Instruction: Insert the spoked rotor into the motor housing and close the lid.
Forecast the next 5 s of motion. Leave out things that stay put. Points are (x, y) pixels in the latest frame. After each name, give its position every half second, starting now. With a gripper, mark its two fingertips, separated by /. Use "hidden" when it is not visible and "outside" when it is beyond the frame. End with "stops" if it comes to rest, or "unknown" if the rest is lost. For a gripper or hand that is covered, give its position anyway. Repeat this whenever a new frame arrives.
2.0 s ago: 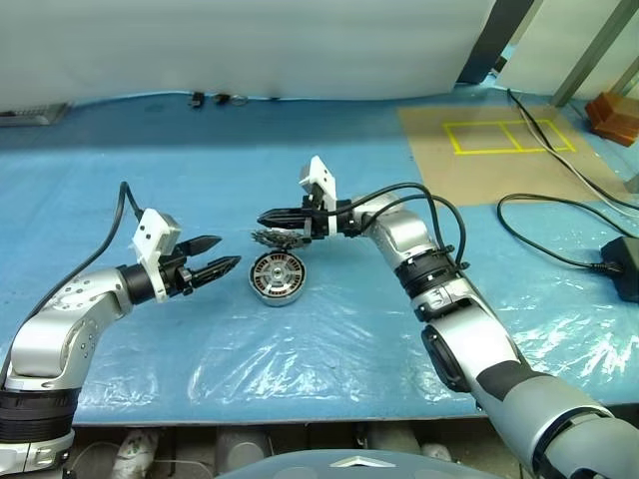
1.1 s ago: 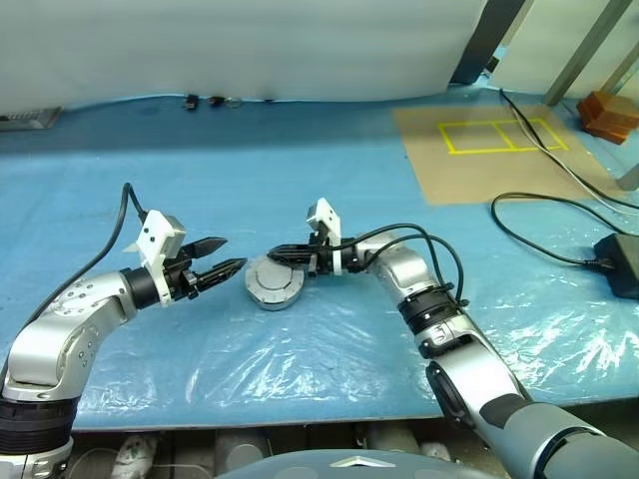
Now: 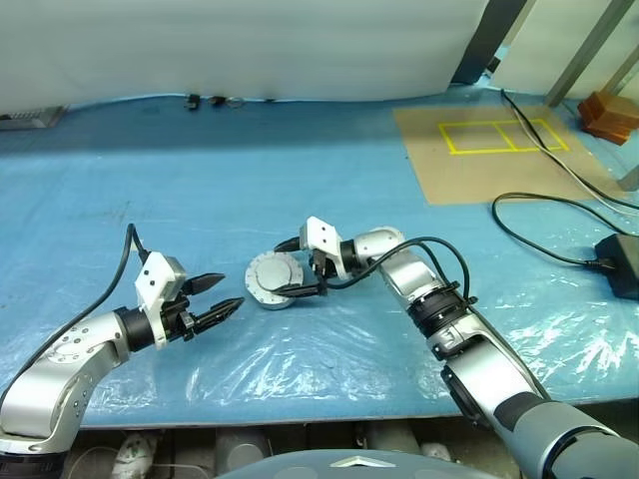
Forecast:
round silver lid: (274, 277) (274, 275) (275, 273) (279, 270) (279, 267) (280, 264) (282, 266) (285, 268) (285, 266) stops
round motor housing with rotor: (275, 283) (275, 280) (276, 278) (279, 275) (279, 271) (280, 268) (282, 271) (285, 273) (285, 271) stops
left gripper: (226, 275)/(245, 298) (221, 271)/(241, 293) (221, 267)/(242, 289) (227, 266)/(247, 289) (232, 262)/(251, 285) (239, 261)/(255, 281) (252, 263)/(262, 273) (264, 264)/(268, 267) stops
right gripper: (274, 249)/(271, 291) (272, 255)/(271, 289) (274, 252)/(271, 285) (279, 249)/(274, 282) (279, 246)/(273, 279) (279, 244)/(272, 276) (281, 246)/(275, 278) (284, 247)/(278, 280) (294, 234)/(285, 263) (304, 221)/(293, 245) (314, 246)/(303, 253)

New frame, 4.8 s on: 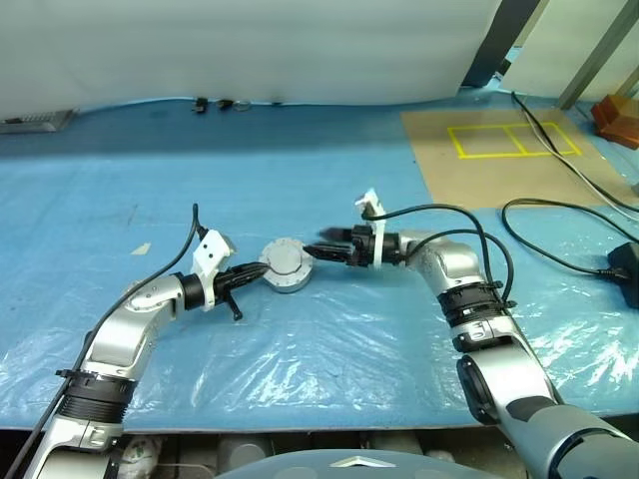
round silver lid: (286, 262) (285, 262) (282, 259) (282, 261) (273, 257) (268, 237) (264, 216) (257, 217) (254, 223) (261, 220) (186, 215)
round motor housing with rotor: (287, 266) (287, 266) (283, 263) (283, 264) (274, 259) (269, 239) (264, 219) (258, 220) (255, 225) (261, 223) (187, 218)
left gripper: (267, 263)/(271, 266) (266, 264)/(270, 267) (264, 264)/(267, 267) (264, 266)/(267, 269) (255, 243)/(259, 246) (247, 241)/(250, 240) (239, 238)/(242, 234) (248, 233)/(253, 226) (261, 223)/(266, 214) (264, 213)/(268, 205) (190, 208)/(191, 200)
right gripper: (318, 234)/(303, 247) (309, 264)/(304, 262) (295, 265)/(289, 261) (303, 266)/(299, 262) (296, 263)/(291, 259) (294, 248)/(289, 242) (293, 232)/(287, 225) (288, 232)/(282, 225) (286, 236)/(279, 229) (284, 235)/(276, 228) (290, 230)/(284, 224)

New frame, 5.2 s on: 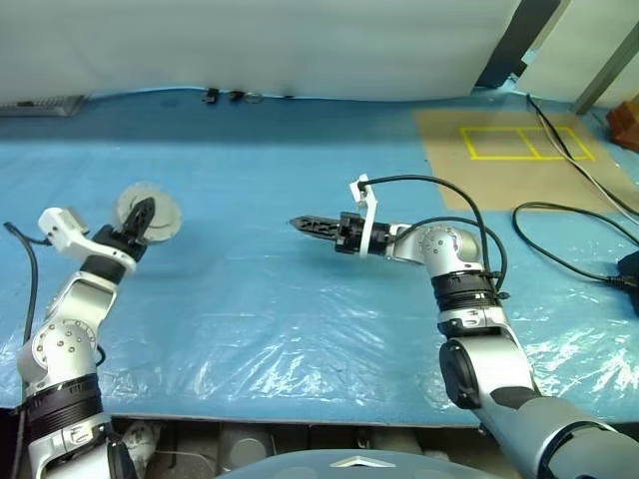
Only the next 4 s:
round silver lid: (148, 212) (134, 231) (84, 252) (80, 253) (76, 256) stops
round motor housing with rotor: (150, 215) (136, 234) (86, 255) (83, 258) (80, 261) stops
left gripper: (153, 206)/(153, 198) (142, 226)/(141, 217) (91, 246)/(88, 237) (80, 260)/(84, 247) (181, 242)/(202, 249) (242, 227)/(269, 244) (246, 220)/(273, 236) (240, 208)/(269, 221) (233, 196)/(265, 205)
right gripper: (295, 227)/(290, 222) (300, 231)/(295, 227) (298, 246)/(293, 242) (298, 250)/(293, 247) (319, 231)/(308, 240) (334, 221)/(318, 237) (336, 215)/(317, 231) (342, 210)/(319, 224) (352, 204)/(329, 217)

